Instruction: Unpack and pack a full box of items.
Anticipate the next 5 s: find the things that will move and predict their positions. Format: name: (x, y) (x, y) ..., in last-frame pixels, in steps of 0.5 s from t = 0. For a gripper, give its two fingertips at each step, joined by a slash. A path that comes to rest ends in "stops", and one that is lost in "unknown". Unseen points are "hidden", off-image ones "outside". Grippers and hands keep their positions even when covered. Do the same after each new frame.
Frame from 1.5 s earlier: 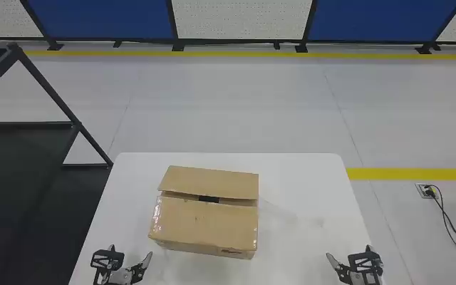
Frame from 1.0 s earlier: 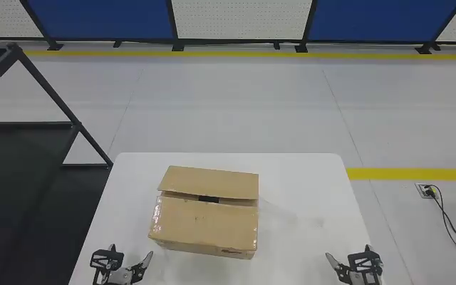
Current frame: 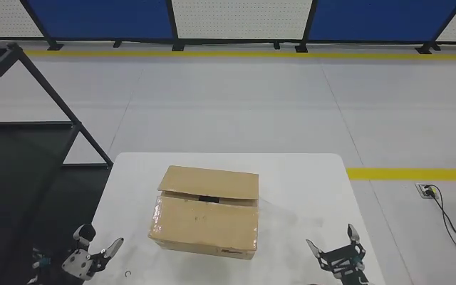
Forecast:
robot's left gripper: (86, 226)/(123, 241) (111, 210)/(148, 222) (125, 214)/(160, 231) (110, 222)/(147, 239) (77, 224)/(115, 233) (81, 220)/(119, 229) (93, 207)/(128, 212) (97, 206)/(129, 208) (101, 206)/(133, 207) stops
robot's right gripper: (305, 242)/(352, 224) (288, 247)/(331, 225) (286, 242)/(329, 221) (279, 240)/(321, 214) (267, 228)/(295, 205) (259, 228)/(287, 205) (264, 201)/(270, 198) (256, 205)/(265, 203) (272, 237)/(259, 220) outside/(249, 267) outside/(250, 274)

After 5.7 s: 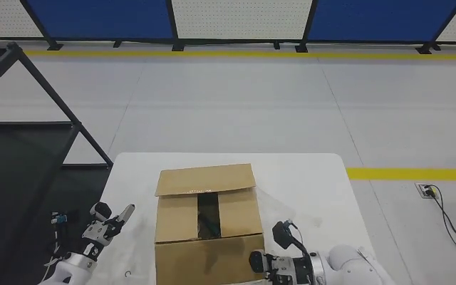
robot's left gripper: (102, 205)/(134, 206) (102, 205)/(134, 206) (105, 201)/(137, 203) (104, 199)/(136, 202) (104, 199)/(136, 202) (104, 199)/(136, 202) (104, 199)/(136, 202) (104, 199)/(136, 202) (104, 199)/(136, 202) (104, 199)/(136, 202) (84, 191)/(120, 194)
robot's right gripper: outside/(251, 259) (262, 209)/(258, 207) (257, 189)/(255, 200) (242, 174)/(242, 190) (225, 144)/(230, 164) (225, 141)/(231, 162) (231, 117)/(234, 144) (229, 123)/(239, 150) (232, 131)/(243, 159) (230, 125)/(234, 151) (202, 154)/(209, 174)

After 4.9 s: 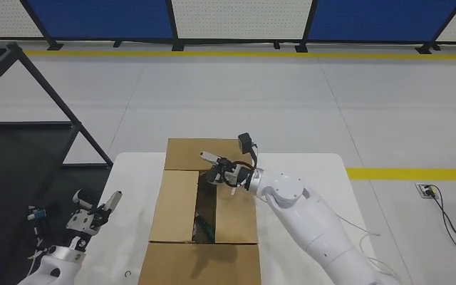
robot's left gripper: (85, 191)/(121, 194) (85, 192)/(121, 195) (84, 196)/(120, 196) (83, 199)/(119, 197) (56, 202)/(91, 194) (52, 205)/(86, 195) (54, 203)/(87, 196) (72, 210)/(105, 218) (84, 214)/(118, 226) (99, 222)/(134, 236) (88, 216)/(125, 219)
robot's right gripper: (203, 153)/(210, 174) (200, 157)/(208, 177) (181, 188)/(203, 204) (172, 185)/(189, 199) (145, 183)/(159, 194) (139, 178)/(151, 192) (117, 198)/(137, 210) (114, 196)/(131, 212) (123, 193)/(137, 209) (116, 188)/(131, 206) (123, 185)/(135, 200)

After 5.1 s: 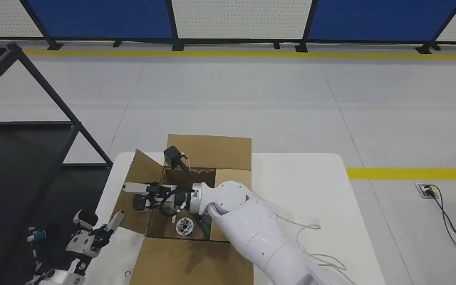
robot's left gripper: (87, 211)/(123, 213) (91, 207)/(126, 204) (89, 212)/(124, 206) (96, 214)/(131, 208) (106, 219)/(143, 217) (115, 222)/(152, 224) (118, 226)/(154, 229) (86, 215)/(126, 213) (61, 197)/(104, 199) (144, 186)/(157, 201) (145, 186)/(158, 201)
robot's right gripper: (126, 186)/(136, 199) (140, 173)/(148, 180) (157, 172)/(169, 176) (161, 171)/(172, 176) (182, 172)/(185, 173) (188, 178)/(189, 175) (189, 181)/(188, 177) (188, 181)/(187, 176) (210, 180)/(202, 176) (252, 182)/(241, 178) (252, 180)/(242, 178)

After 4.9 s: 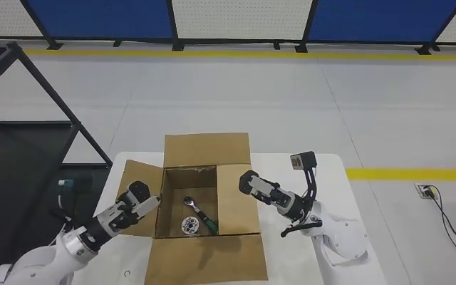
robot's left gripper: (145, 186)/(158, 201) (172, 194)/(187, 203) (200, 206)/(223, 203) (212, 206)/(234, 203) (221, 197)/(243, 194) (228, 182)/(252, 181) (253, 174)/(278, 172) (266, 173)/(292, 168) (256, 160)/(279, 155) (216, 168)/(234, 167) (212, 165)/(227, 160)
robot's right gripper: (252, 180)/(242, 178) (261, 181)/(251, 179) (301, 190)/(286, 188) (303, 198)/(286, 195) (297, 214)/(284, 206) (298, 216)/(283, 205) (302, 233)/(283, 213) (278, 223)/(274, 209) (282, 207)/(286, 204) (279, 204)/(284, 203) (273, 208)/(280, 207)

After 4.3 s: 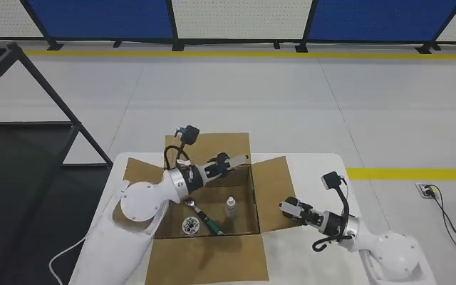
small white bottle: (231, 207) (231, 207) (231, 207) (231, 207) (231, 207) (231, 207) (231, 207) (231, 207) (228, 208) (230, 204) (234, 196)
robot's left gripper: (228, 161)/(247, 157) (216, 168)/(234, 166) (182, 163)/(189, 153) (138, 171)/(131, 156) (121, 174)/(107, 163) (121, 174)/(107, 163) (89, 184)/(60, 172) (82, 193)/(46, 182) stops
robot's right gripper: (281, 205)/(285, 205) (278, 205)/(282, 204) (272, 208)/(281, 209) (272, 209)/(280, 213) (246, 218)/(259, 206) (228, 220)/(246, 206) (210, 221)/(239, 193) (214, 213)/(244, 189) (220, 207)/(236, 194) (223, 195)/(226, 193) (237, 185)/(241, 182)

